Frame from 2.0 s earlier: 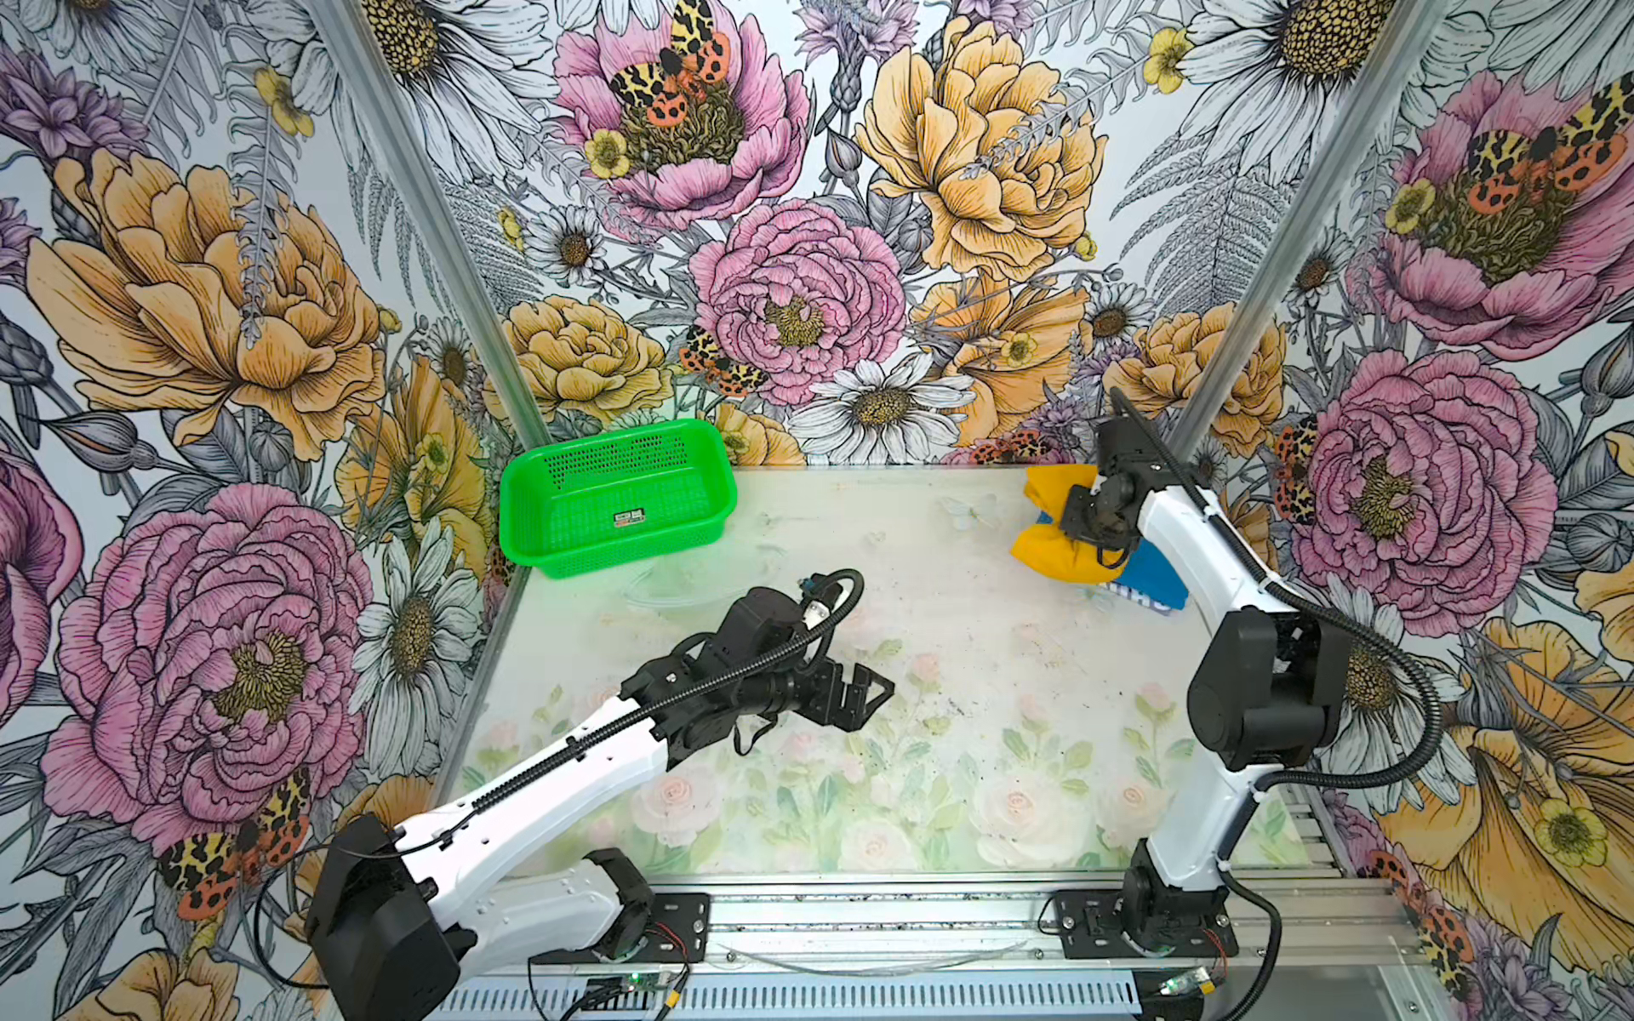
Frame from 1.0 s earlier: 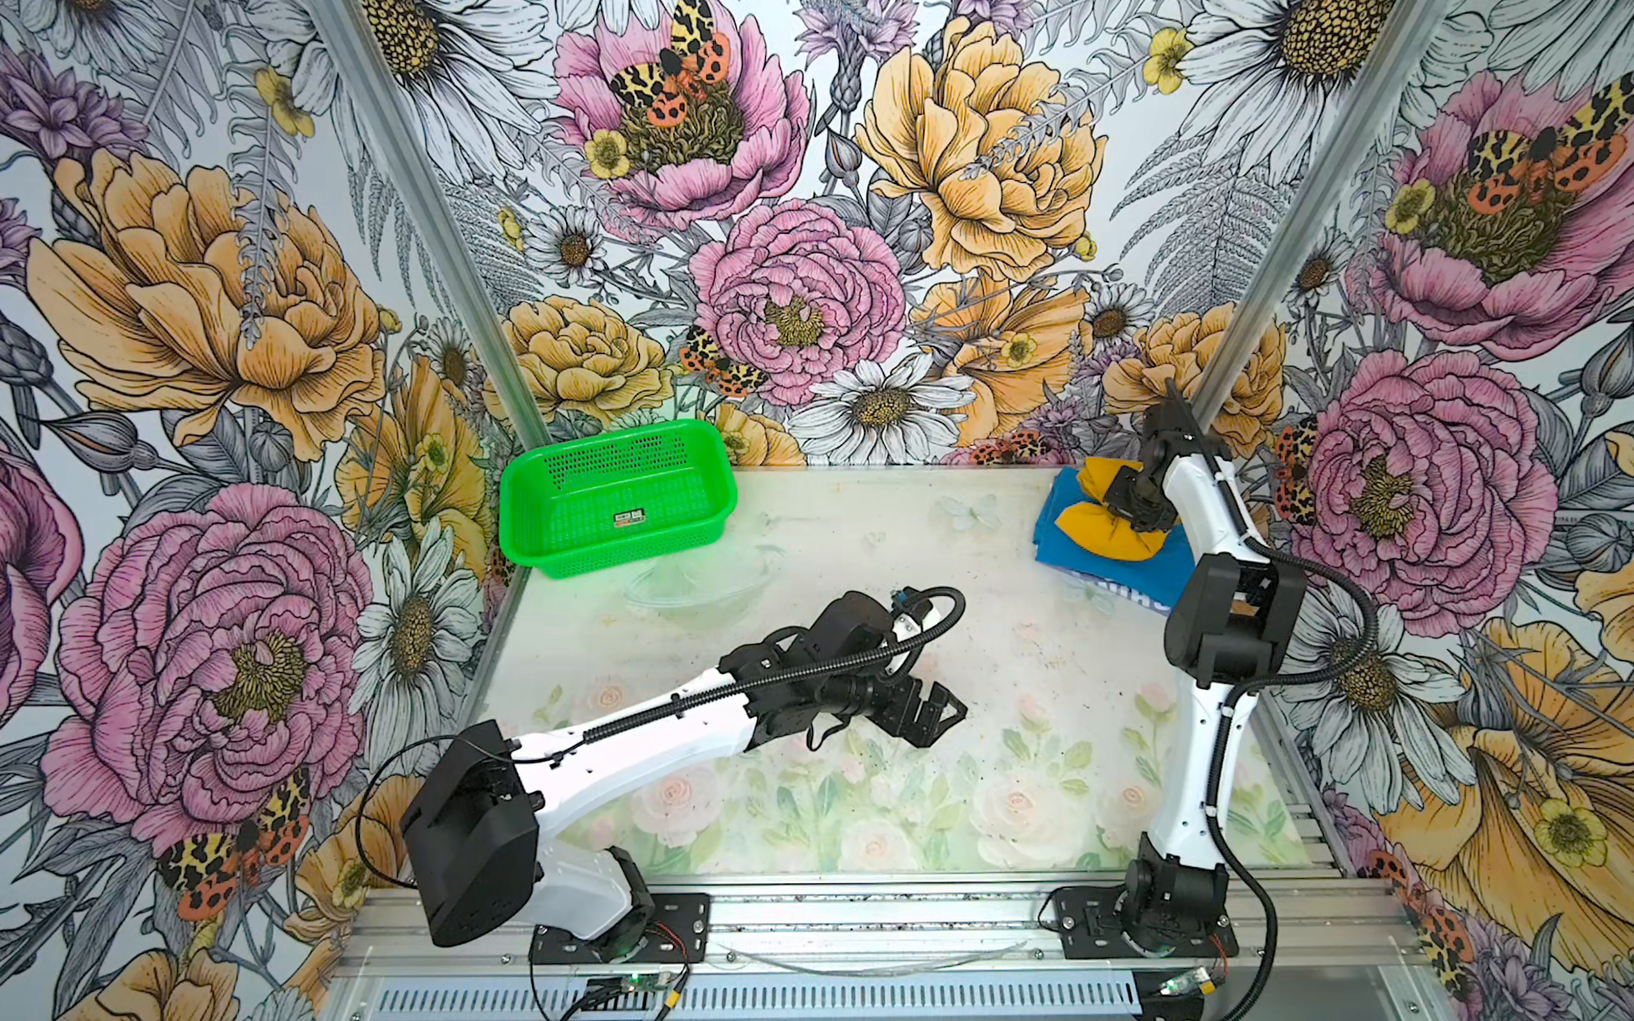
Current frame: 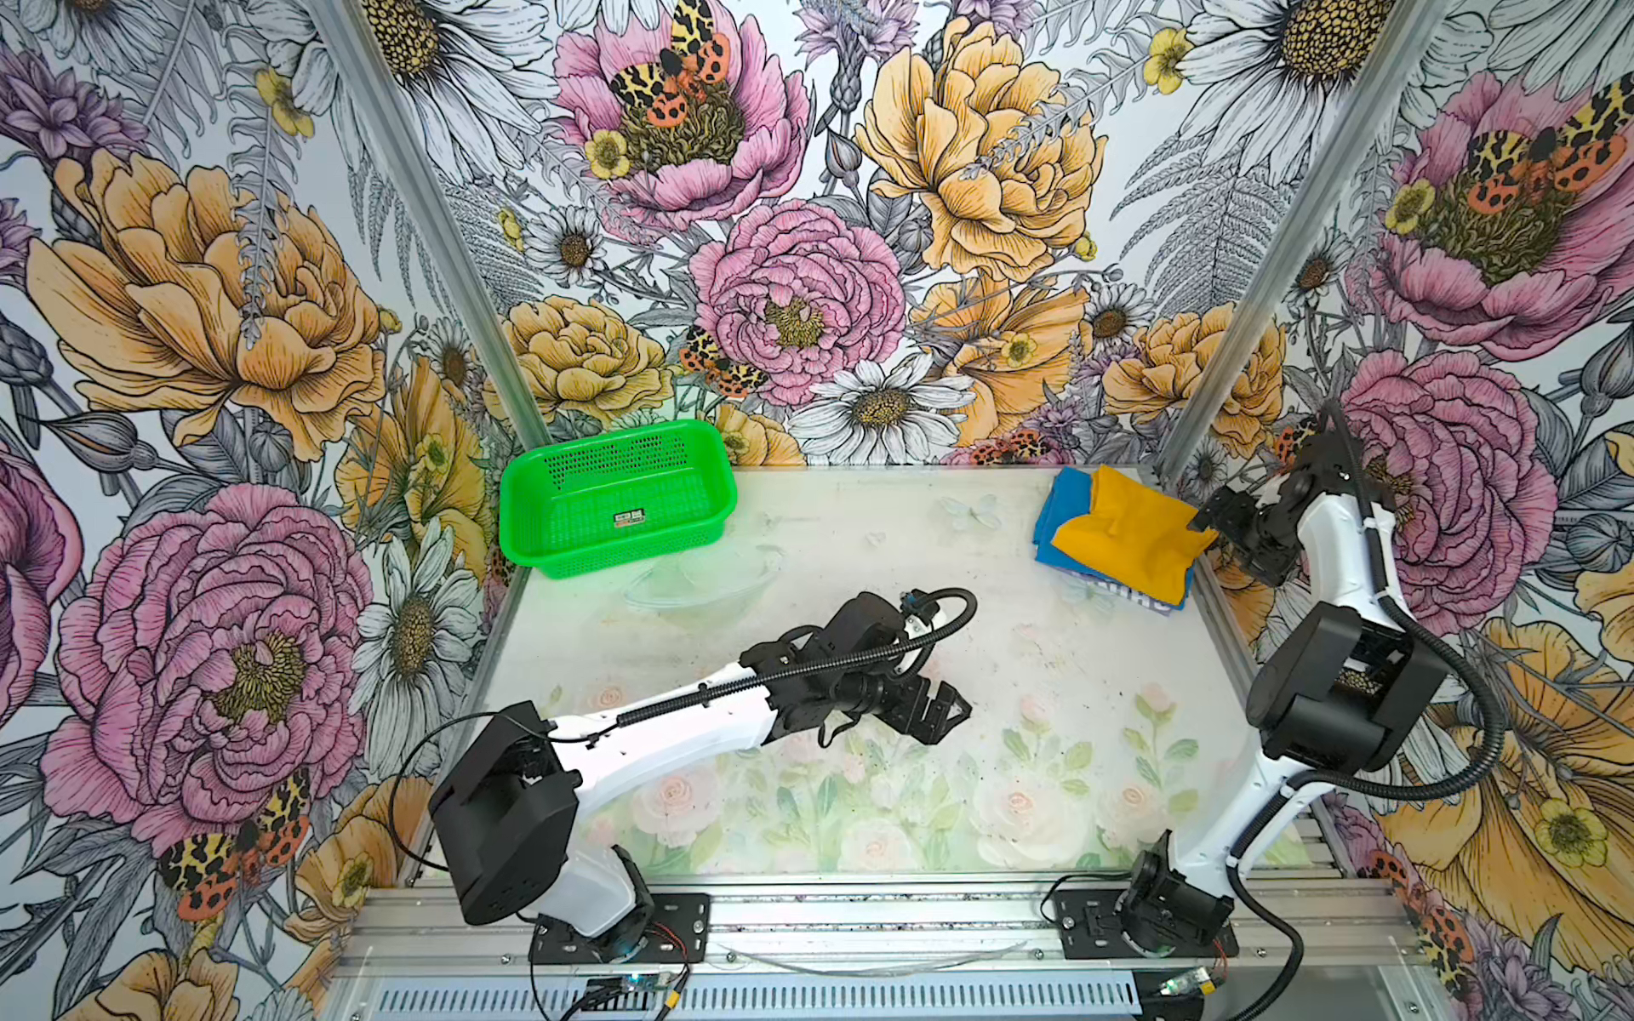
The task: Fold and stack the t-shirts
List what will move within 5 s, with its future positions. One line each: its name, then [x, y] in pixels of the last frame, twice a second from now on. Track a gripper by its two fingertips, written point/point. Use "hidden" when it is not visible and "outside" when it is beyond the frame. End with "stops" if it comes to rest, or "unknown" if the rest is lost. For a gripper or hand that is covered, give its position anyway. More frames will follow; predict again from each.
left gripper: [973, 710]/[932, 745] [950, 689]/[911, 722] [927, 685]/[889, 721] [914, 686]/[876, 722] [909, 684]/[871, 720] [907, 682]/[871, 718] [928, 664]/[892, 697] [946, 672]/[908, 706] [934, 688]/[895, 722] [923, 678]/[885, 714] [926, 669]/[888, 703]
right gripper: [1190, 528]/[1200, 513] [1106, 475]/[1116, 459] [1078, 478]/[1089, 462] [1073, 494]/[1081, 477] [1070, 485]/[1077, 467] [1093, 457]/[1105, 435] [1183, 489]/[1195, 469] [1190, 516]/[1199, 495] [1187, 516]/[1181, 495] [1181, 509]/[1171, 488] [1168, 471]/[1163, 454]

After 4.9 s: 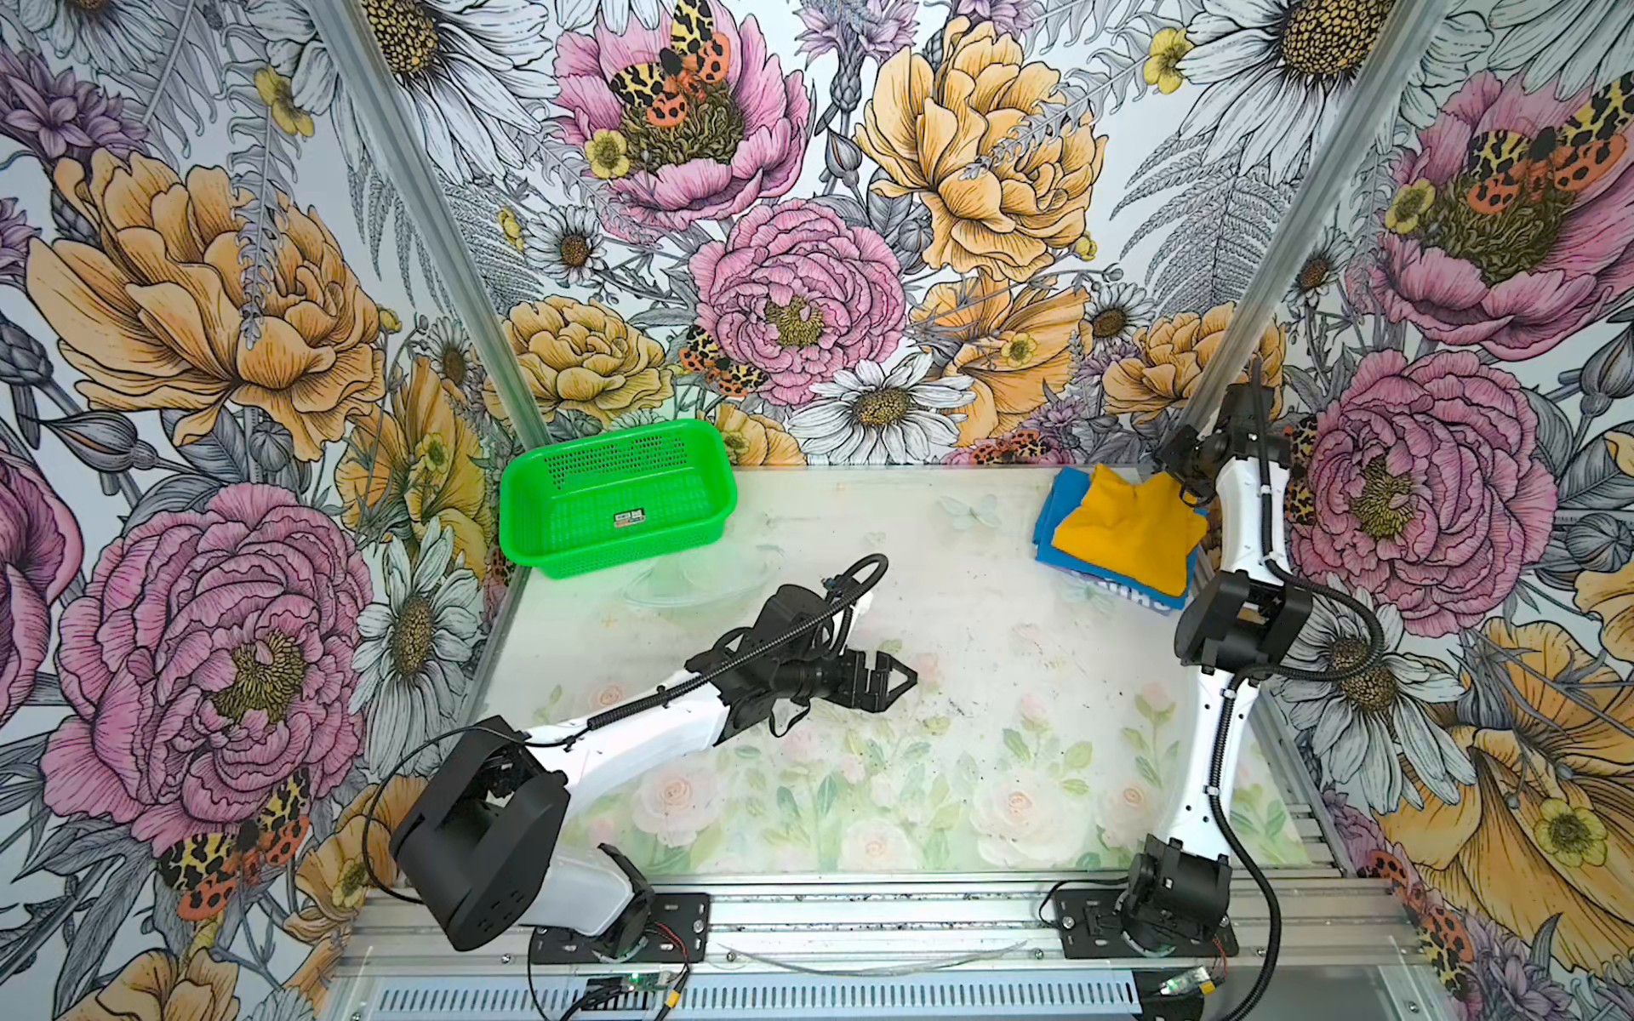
left gripper: [919, 676]/[881, 712] [952, 638]/[917, 669] [955, 637]/[921, 668] [949, 648]/[918, 684] [942, 659]/[914, 699] [934, 650]/[908, 692] [927, 641]/[901, 684] stops
right gripper: [1167, 475]/[1157, 459] [1175, 457]/[1187, 431] [1149, 457]/[1163, 434] [1121, 472]/[1133, 453] [1093, 488]/[1103, 472] [1089, 477]/[1099, 461] [1085, 467]/[1095, 449] [1085, 475]/[1094, 458] [1085, 482]/[1093, 467] [1080, 464]/[1087, 451] [1116, 452]/[1125, 435]

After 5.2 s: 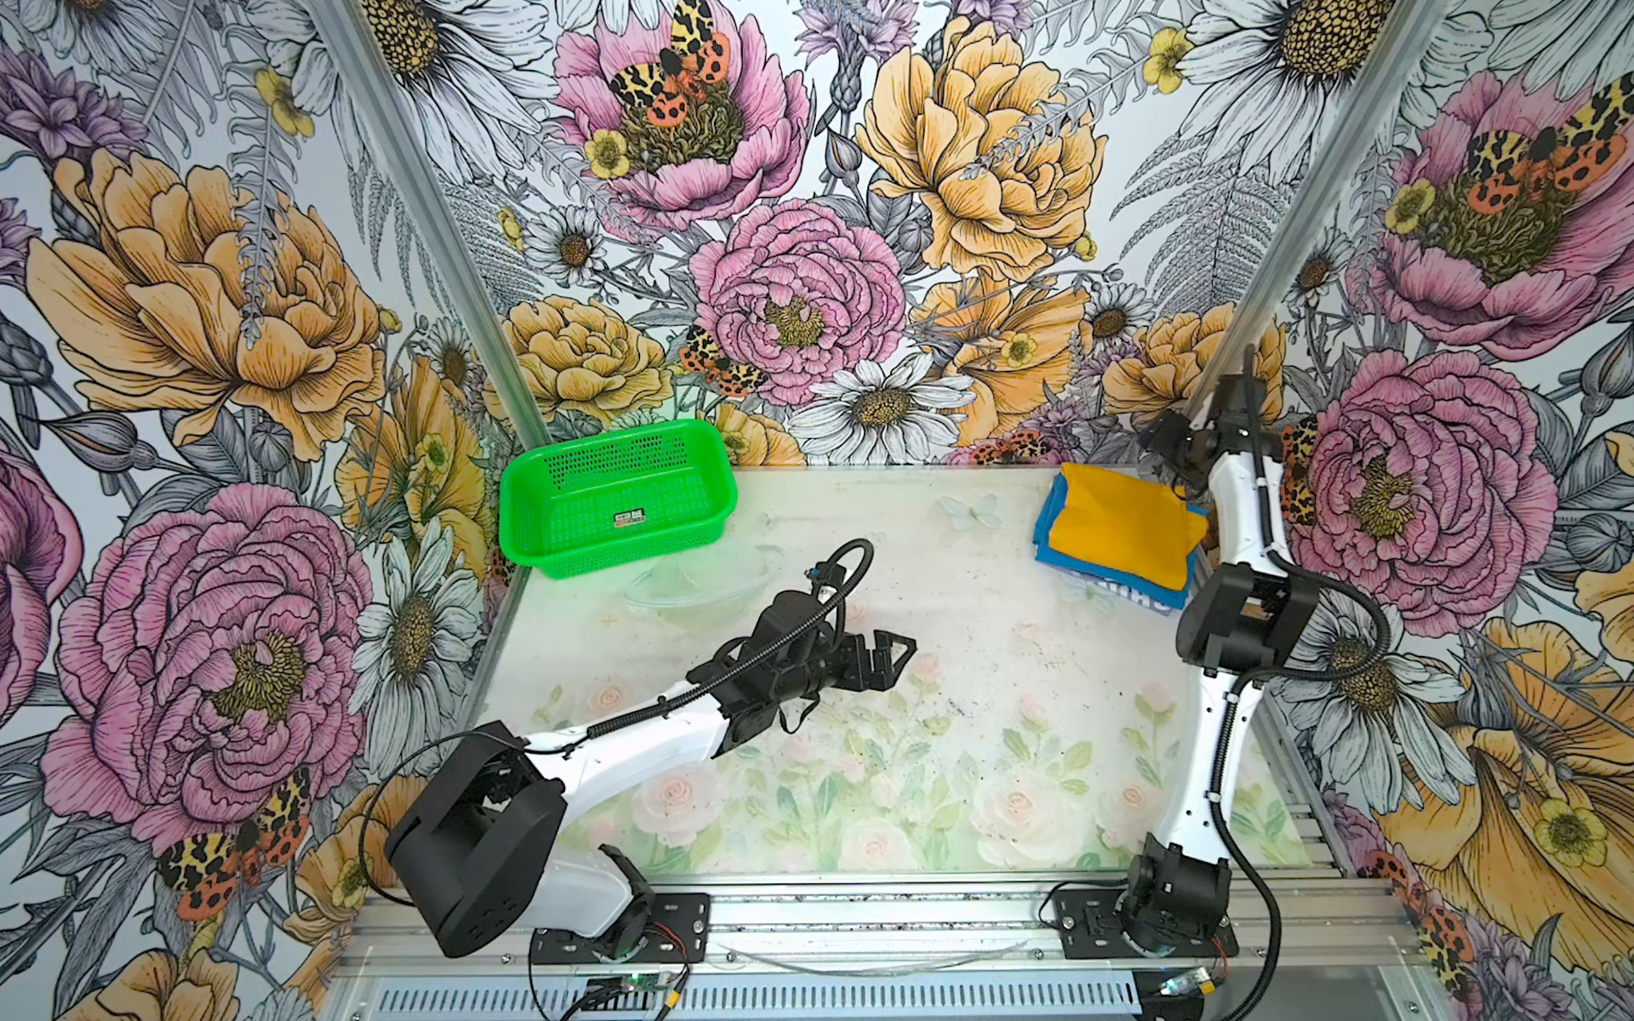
left gripper: [917, 643]/[891, 687] [919, 643]/[894, 687] [918, 646]/[892, 688] [913, 646]/[888, 687] [909, 647]/[884, 689] [906, 648]/[881, 692] [904, 649]/[878, 693] [875, 651]/[841, 695] [771, 637]/[716, 673] [667, 623]/[592, 650] [661, 611]/[583, 629]
right gripper: [1141, 449]/[1151, 429] [1172, 477]/[1185, 462] [1180, 510]/[1173, 495] [1185, 514]/[1175, 496] [1190, 502]/[1185, 484] [1196, 488]/[1199, 469] [1163, 496]/[1171, 474] [1053, 541]/[1065, 512] [1043, 591]/[1052, 559] [1033, 641]/[1039, 606] [1043, 641]/[1052, 602]

